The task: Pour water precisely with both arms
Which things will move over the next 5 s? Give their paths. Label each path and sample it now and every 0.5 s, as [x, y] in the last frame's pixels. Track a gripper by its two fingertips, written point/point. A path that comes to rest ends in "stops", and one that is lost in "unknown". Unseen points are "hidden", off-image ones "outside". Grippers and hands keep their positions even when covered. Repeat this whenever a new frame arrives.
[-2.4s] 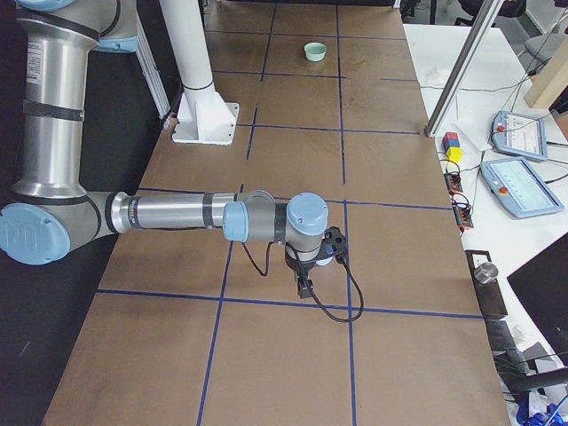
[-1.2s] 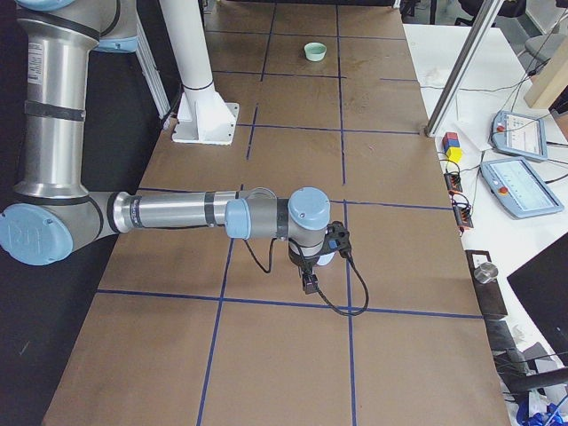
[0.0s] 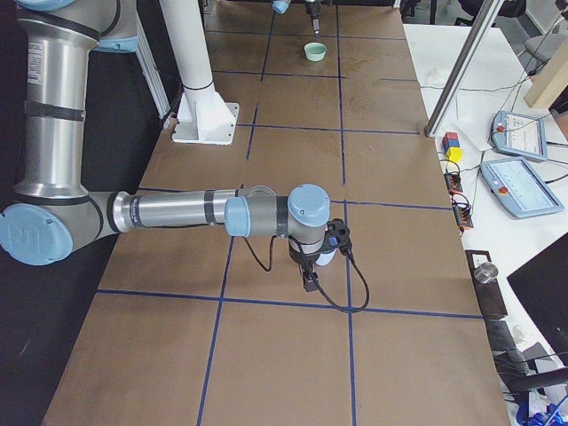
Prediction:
pale green bowl: [315, 51] [315, 51] [316, 53] [316, 54] [318, 59] [324, 71] [326, 84] [322, 98] [318, 111] [314, 122] [314, 122]
robot's left gripper: [318, 30]/[319, 36] [314, 40]/[315, 47] [314, 46]/[315, 49] [313, 49]/[313, 49] [319, 53]/[319, 53] [329, 59]/[329, 59] [325, 86]/[325, 86] [324, 103]/[324, 104] [317, 112]/[317, 113] [314, 114]/[315, 116] [317, 99]/[320, 108]

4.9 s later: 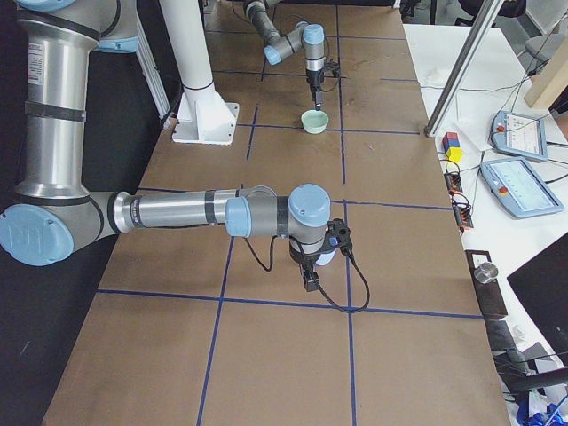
robot's left gripper: [315, 105]/[318, 113] [320, 72]/[322, 82] [320, 63]/[320, 73] stops
robot's right gripper: [299, 257]/[308, 286] [304, 245]/[313, 275] [312, 217]/[317, 245] [312, 204]/[315, 230] [307, 214]/[309, 239] [310, 224]/[312, 249] [309, 234]/[311, 258] [309, 240]/[310, 263] [314, 244]/[315, 267] [321, 243]/[323, 265] [324, 244]/[325, 266]

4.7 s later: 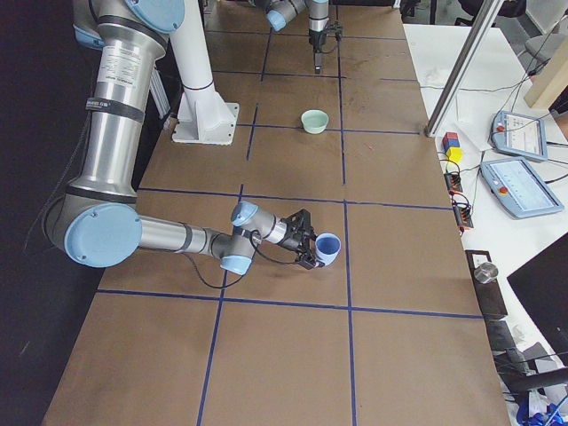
light blue cup: [327, 249] [327, 249] [327, 248] [328, 247] [329, 244] [332, 235] [339, 210] [349, 184] [349, 157] [345, 132] [332, 116]
robot's right gripper: [323, 243]/[324, 265] [325, 243]/[326, 265] [328, 245]/[329, 266] [329, 245]/[330, 266] [332, 243]/[333, 261] [333, 232]/[335, 250] [339, 210]/[344, 226] [348, 186]/[355, 198] [352, 157]/[361, 166] [343, 130]/[351, 134] [332, 122]/[339, 120]

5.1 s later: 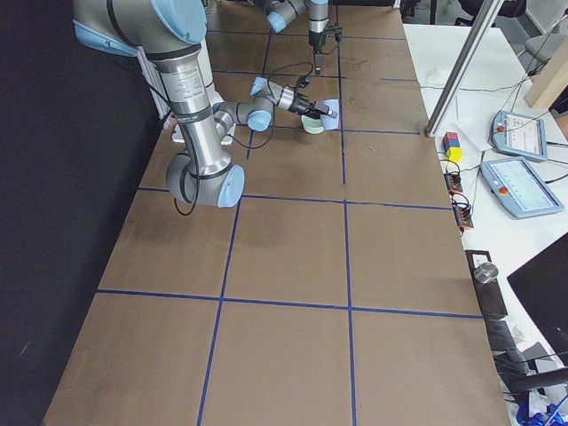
robot's right gripper: [332, 121]/[338, 118] [329, 119]/[335, 112] [329, 118]/[335, 106] [329, 120]/[334, 106] [328, 121]/[333, 107] [328, 121]/[333, 106] [328, 120]/[333, 106] [328, 120]/[333, 106] [329, 120]/[333, 106] [329, 115]/[334, 104] [331, 116]/[337, 117]

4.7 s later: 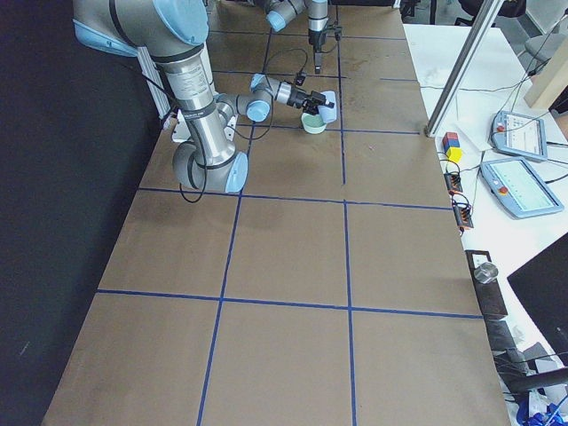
light blue cup: [328, 106] [333, 112] [336, 124] [333, 150] [330, 176] [328, 201] [326, 226] [325, 236] stops
robot's right gripper: [329, 115]/[335, 109] [333, 114]/[338, 120] [338, 122]/[341, 134] [335, 155]/[337, 170] [329, 196]/[330, 212] [326, 226]/[328, 243] [327, 234]/[329, 251] [328, 231]/[330, 252] [328, 227]/[330, 249] [319, 227]/[322, 249] [307, 229]/[310, 252]

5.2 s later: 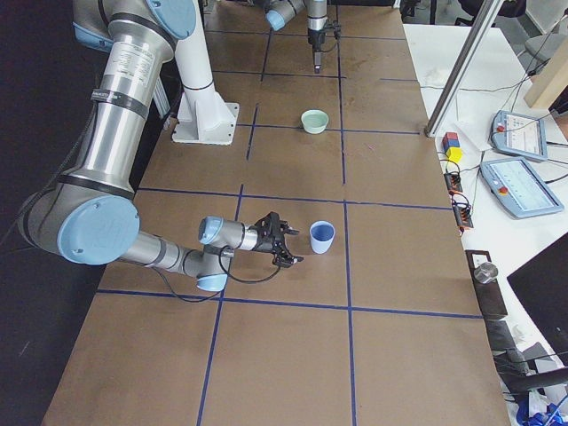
robot's left gripper: [318, 65]/[319, 74] [317, 65]/[318, 75] [316, 67]/[317, 76] [316, 68]/[318, 77] [316, 69]/[317, 79] [321, 77]/[322, 86] [320, 88]/[323, 97] [315, 102]/[319, 112] [315, 108]/[319, 116] [315, 110]/[318, 116] [313, 112]/[315, 117]
robot's right gripper: [300, 235]/[303, 259] [291, 250]/[296, 276] [306, 274]/[313, 304] [313, 285]/[320, 318] [326, 295]/[332, 329] [330, 291]/[335, 325] [319, 282]/[322, 317] [316, 283]/[318, 318] [315, 284]/[317, 318] stops

